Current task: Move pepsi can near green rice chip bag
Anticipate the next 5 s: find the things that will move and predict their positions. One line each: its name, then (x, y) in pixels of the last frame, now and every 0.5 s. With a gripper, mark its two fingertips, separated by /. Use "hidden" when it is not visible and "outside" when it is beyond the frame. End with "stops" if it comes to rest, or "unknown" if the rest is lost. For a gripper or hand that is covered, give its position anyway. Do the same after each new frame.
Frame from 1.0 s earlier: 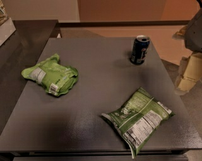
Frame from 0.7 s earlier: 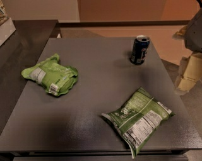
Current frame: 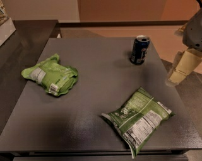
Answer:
blue pepsi can: (140, 50) (140, 50) (140, 50) (140, 50) (140, 50) (140, 50) (140, 50) (137, 50) (130, 50) (115, 52) (102, 57)
robot gripper: (169, 84)/(175, 33) (160, 72)/(174, 29) (151, 62)/(166, 28) (142, 58)/(156, 32) (137, 56)/(150, 35) (136, 53)/(145, 38) (134, 51)/(141, 41) (132, 50)/(138, 41) (126, 51)/(132, 41) (112, 54)/(117, 42) (98, 59)/(103, 46)

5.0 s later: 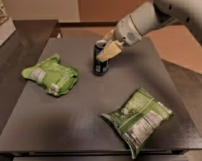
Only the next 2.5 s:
blue pepsi can: (102, 57) (93, 63) (87, 67) (84, 68) stops
robot gripper: (98, 59)/(103, 46) (89, 64)/(93, 51) (83, 69)/(87, 55) (80, 70)/(85, 56) (81, 73)/(83, 53) (81, 76)/(82, 50)

